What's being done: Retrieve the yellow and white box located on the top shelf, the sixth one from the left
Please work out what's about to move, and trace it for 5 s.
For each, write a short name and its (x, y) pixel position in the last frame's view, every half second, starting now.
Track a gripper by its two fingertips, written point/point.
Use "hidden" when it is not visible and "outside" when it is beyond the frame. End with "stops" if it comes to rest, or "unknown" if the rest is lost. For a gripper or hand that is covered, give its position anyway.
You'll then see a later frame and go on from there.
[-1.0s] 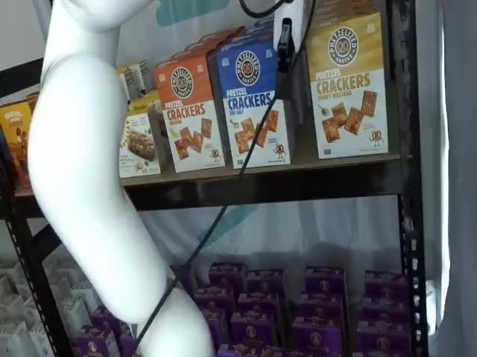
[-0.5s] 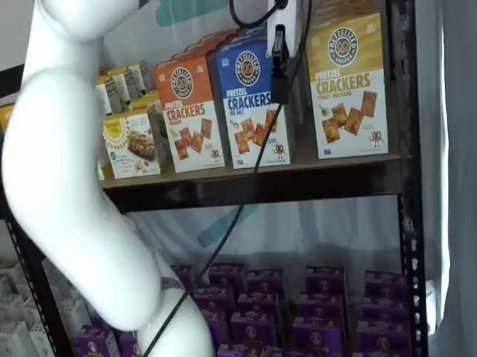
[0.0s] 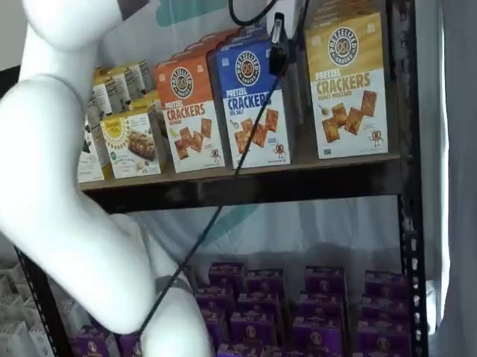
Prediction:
black two-finger gripper: (277, 74)/(288, 66) (293, 57)/(298, 57) (308, 55)/(311, 57) (317, 53)/(319, 57) (318, 53)/(320, 57) (319, 54)/(321, 57) (320, 57)/(322, 58) (320, 62)/(322, 62) (321, 64)/(323, 62) (322, 63)/(323, 62) (317, 63)/(320, 62)

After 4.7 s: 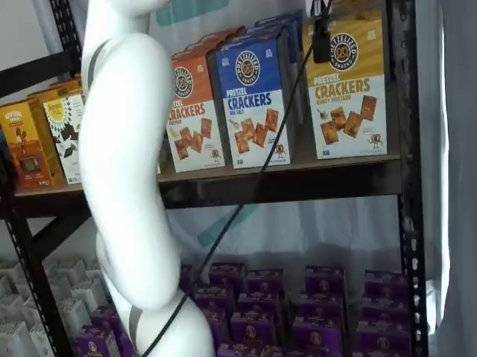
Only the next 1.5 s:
yellow and white pretzel crackers box: (346, 91) (339, 92) (325, 100) (310, 111)
black two-finger gripper: (322, 62)/(323, 62) (315, 63)/(317, 62) (299, 71)/(303, 69) (282, 80)/(287, 78)

